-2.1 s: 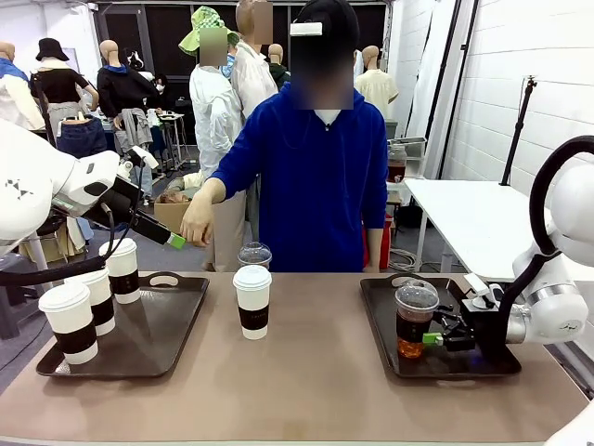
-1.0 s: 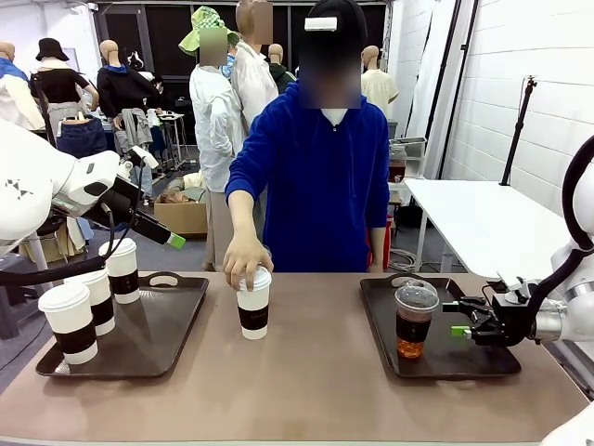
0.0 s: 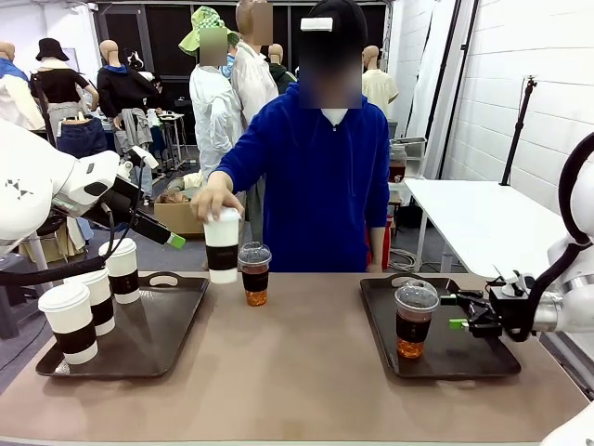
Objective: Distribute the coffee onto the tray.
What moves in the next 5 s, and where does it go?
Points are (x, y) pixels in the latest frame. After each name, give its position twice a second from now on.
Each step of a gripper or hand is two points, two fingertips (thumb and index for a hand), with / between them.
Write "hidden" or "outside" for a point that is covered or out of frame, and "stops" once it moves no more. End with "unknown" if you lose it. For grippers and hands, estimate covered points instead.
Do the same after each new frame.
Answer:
white paper coffee cup with black sleeve: (222, 245) (192, 257) (162, 269) (161, 273) stops
hand on the left: (242, 211)/(216, 219) (213, 224)/(188, 233) (185, 238)/(160, 246) (186, 246)/(156, 246) (217, 258)/(197, 261) (248, 269)/(238, 276) (259, 274)/(254, 282) (254, 273)/(249, 282) (243, 273)/(238, 282) (237, 276)/(232, 284) (237, 277)/(232, 285)
hand on the right: (367, 282)/(372, 292) (367, 282)/(372, 292) (367, 282)/(372, 292) (368, 282)/(374, 292) (368, 282)/(374, 293) (368, 283)/(373, 293) (366, 283)/(371, 293) (360, 282)/(366, 292) (349, 281)/(355, 291) (342, 281)/(347, 291) (341, 282)/(346, 292)
robot's right gripper: (440, 302)/(448, 323) (421, 273)/(427, 290) (402, 268)/(406, 283) (379, 274)/(382, 288) (365, 271)/(368, 284) (362, 269)/(365, 282) (362, 269)/(366, 282) (361, 268)/(365, 281) (342, 248)/(345, 261) (316, 253)/(318, 265) (301, 258)/(299, 270)

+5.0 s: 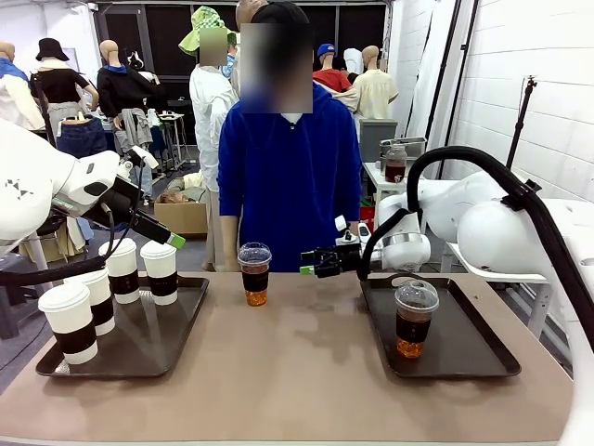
clear plastic coffee cup with black sleeve: (255, 274) (255, 274) (255, 274) (255, 274) (255, 274) (255, 274) (254, 274) (252, 275) (253, 267) (271, 240) (316, 222)
robot's right gripper: (301, 258)/(299, 270) (287, 262)/(286, 275) (281, 266)/(279, 279) (270, 269)/(269, 282) (266, 268)/(264, 281) (259, 269)/(257, 282) (253, 273)/(251, 286) (248, 274)/(247, 283) (248, 271)/(247, 279) (267, 240)/(267, 247) (311, 222)/(312, 228)

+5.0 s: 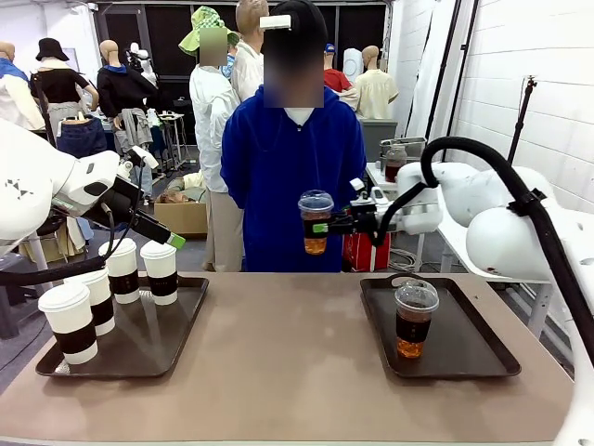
clear plastic coffee cup with black sleeve: (316, 222) (353, 218) (370, 230) (388, 241) (389, 247) (390, 257) (392, 267) (393, 272) stops
robot's right gripper: (311, 222)/(312, 228) (350, 220)/(353, 226) (375, 234)/(378, 240) (383, 243)/(386, 249) (384, 246)/(387, 252) (385, 261)/(388, 268) (387, 268)/(390, 274) (387, 273)/(390, 279) (386, 274)/(390, 281) (389, 273)/(394, 283) (394, 273)/(399, 283)

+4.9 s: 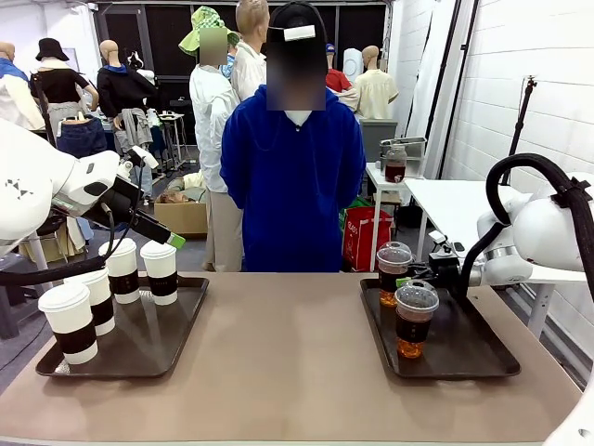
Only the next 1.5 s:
robot's right gripper: (392, 273)/(397, 283) (406, 272)/(410, 281) (422, 273)/(425, 282) (422, 273)/(425, 282)

